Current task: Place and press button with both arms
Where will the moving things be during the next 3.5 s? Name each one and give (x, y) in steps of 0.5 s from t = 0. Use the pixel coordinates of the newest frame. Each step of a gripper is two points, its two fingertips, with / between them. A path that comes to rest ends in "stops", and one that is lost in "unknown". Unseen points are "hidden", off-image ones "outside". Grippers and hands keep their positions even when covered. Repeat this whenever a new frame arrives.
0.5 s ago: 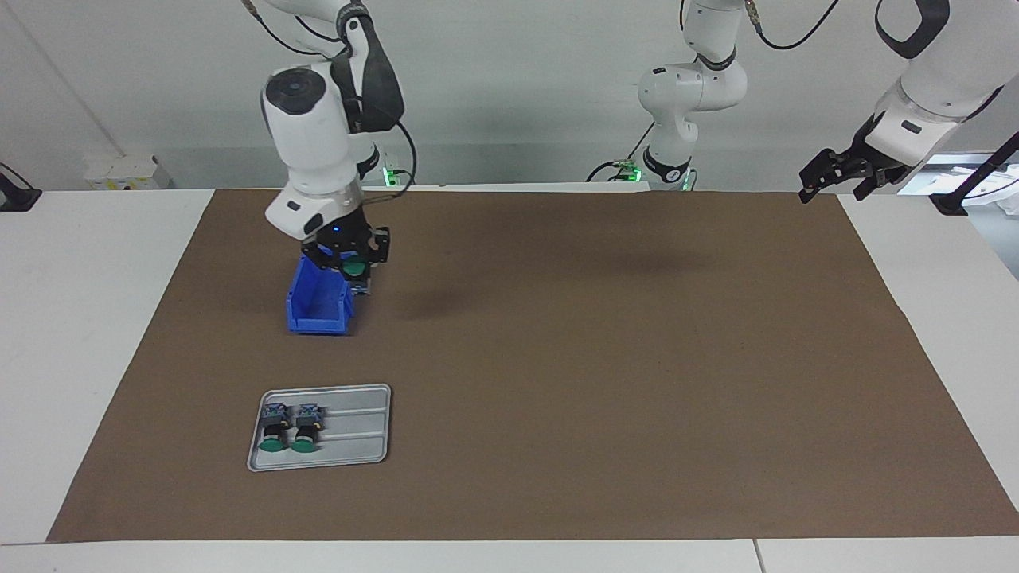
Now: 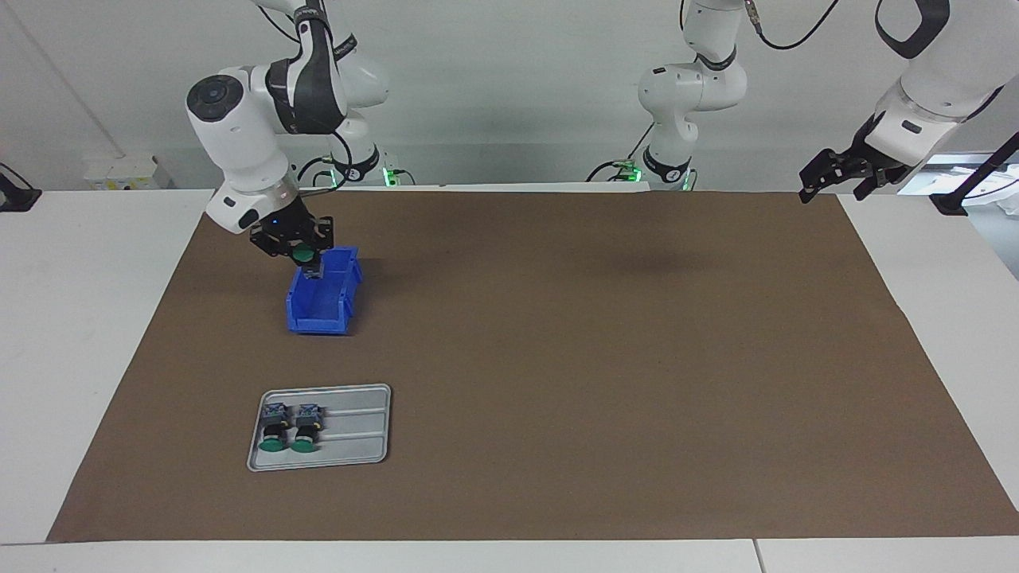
green push button: (307, 261) (313, 274) (319, 288) (321, 295) stops
robot's right gripper: (302, 263)/(320, 261) (308, 279)/(325, 276) (315, 291)/(331, 289) (317, 294)/(334, 291) (312, 294)/(337, 290) (285, 275)/(325, 268) (219, 222)/(275, 216) (197, 228)/(257, 223)

